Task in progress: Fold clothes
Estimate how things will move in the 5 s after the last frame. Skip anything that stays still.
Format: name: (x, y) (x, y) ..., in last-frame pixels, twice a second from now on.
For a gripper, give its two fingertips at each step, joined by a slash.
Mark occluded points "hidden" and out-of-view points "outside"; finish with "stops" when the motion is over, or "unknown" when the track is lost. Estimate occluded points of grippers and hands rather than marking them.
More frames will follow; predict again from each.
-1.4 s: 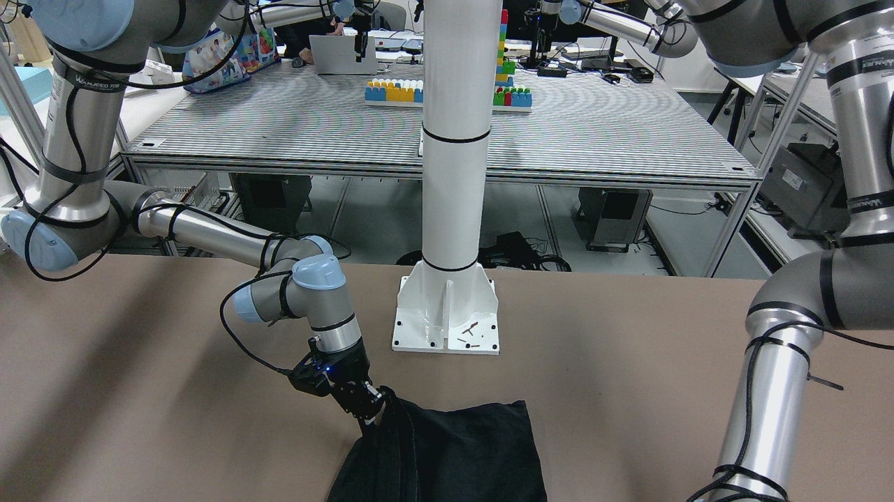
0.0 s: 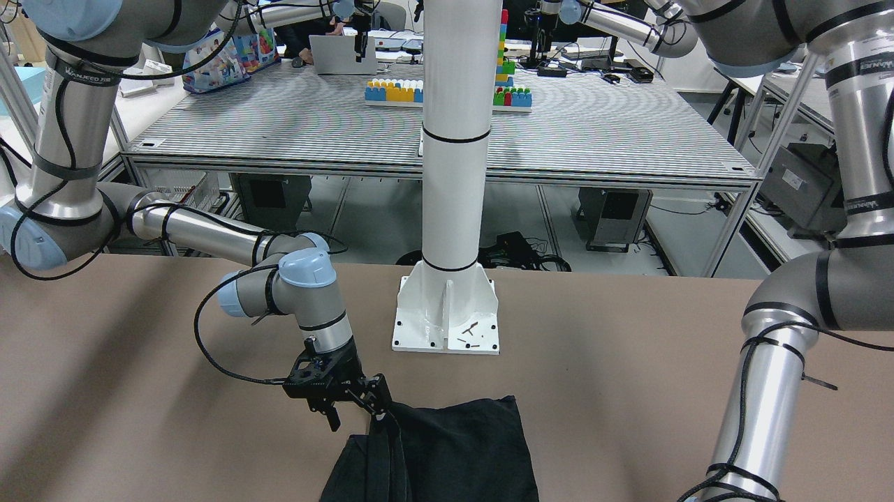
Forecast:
left gripper: (335, 428)/(381, 417) (342, 431)/(384, 422) (348, 433)/(387, 428) (354, 436)/(389, 433) (356, 433)/(383, 430) (358, 428)/(376, 427) (362, 425)/(375, 424) (372, 425)/(385, 423) (383, 424)/(395, 423) (383, 423)/(394, 422) (370, 422)/(379, 421)

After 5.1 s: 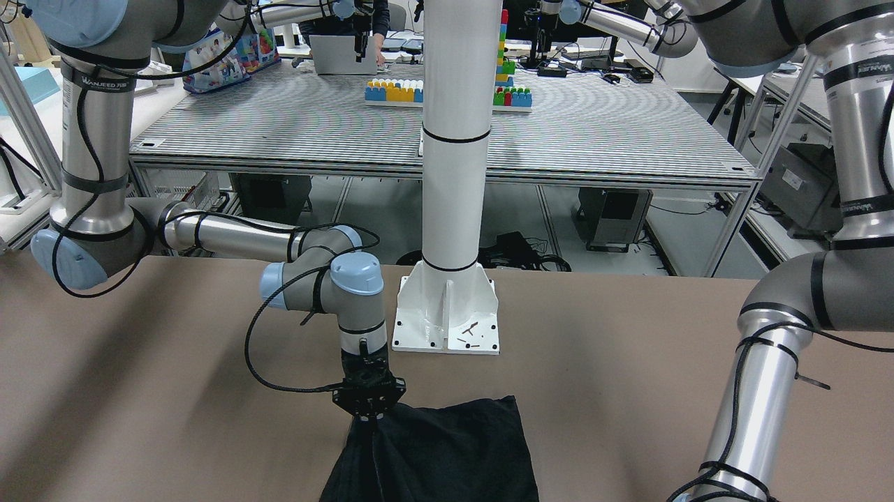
black garment: (436, 460) (428, 456) (420, 452) (419, 452) (419, 452) (417, 452) (411, 453) (406, 454) stops
left gripper: (367, 421)/(376, 421) (348, 428)/(374, 425) (328, 435)/(373, 429) outside outside outside outside outside outside outside outside

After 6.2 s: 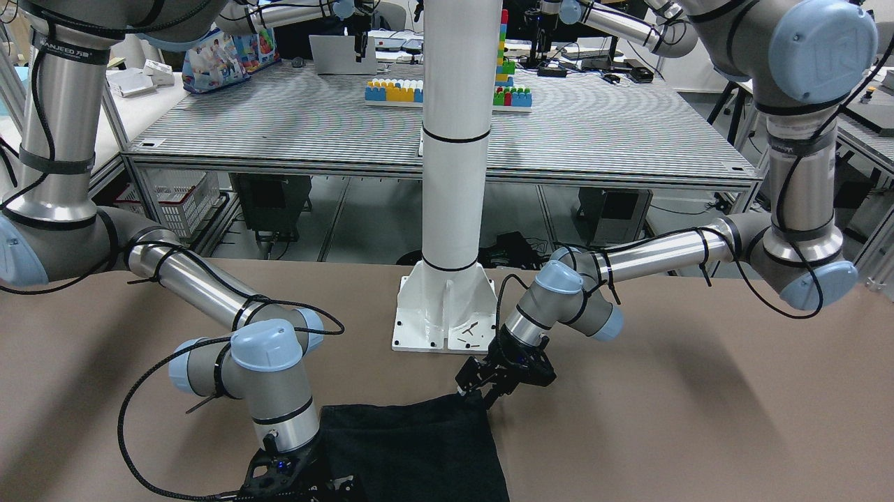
black garment: (404, 455) (404, 455) (404, 455) (404, 455) (404, 455) (405, 455) (406, 456) (407, 456) (408, 456) (411, 449) (418, 433)
left gripper: outside outside outside outside (284, 480)/(321, 490) (291, 466)/(328, 473) (299, 453)/(334, 456) (309, 448)/(335, 449) (321, 445)/(334, 445) (332, 428)/(339, 426) (345, 391)/(352, 389)
right gripper: (462, 392)/(486, 404) (466, 393)/(482, 403) (469, 395)/(479, 401) (471, 396)/(476, 400) (471, 396)/(477, 401) (473, 398)/(478, 402) (475, 400)/(480, 404) (475, 400)/(481, 404) (476, 400)/(482, 404) (481, 390)/(486, 394) (490, 366)/(496, 370)

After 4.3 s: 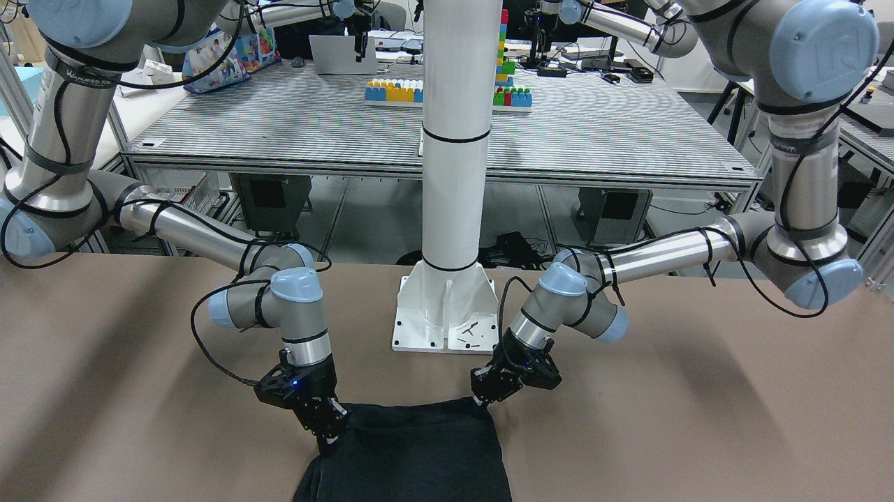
black garment: (408, 456) (415, 440) (422, 424) (422, 425) (412, 453) (402, 480) (407, 489) (416, 491) (425, 493) (417, 493) (402, 492)
left gripper: (327, 443)/(334, 442) (339, 407)/(347, 405) (351, 371)/(359, 368) (353, 370)/(362, 368) (338, 427)/(347, 424) (322, 483)/(332, 481) outside outside outside outside (345, 499)/(376, 492)
right gripper: (476, 400)/(482, 404) (486, 376)/(492, 380) (496, 352)/(501, 356) (501, 337)/(507, 342) outside outside outside outside outside outside outside

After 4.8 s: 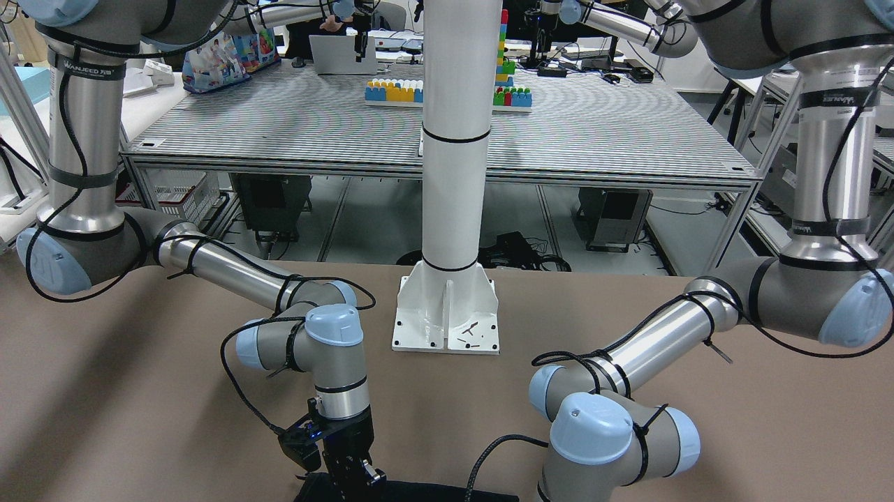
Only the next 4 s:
black garment: (412, 492) (392, 491) (374, 489) (365, 489) (357, 489) stops

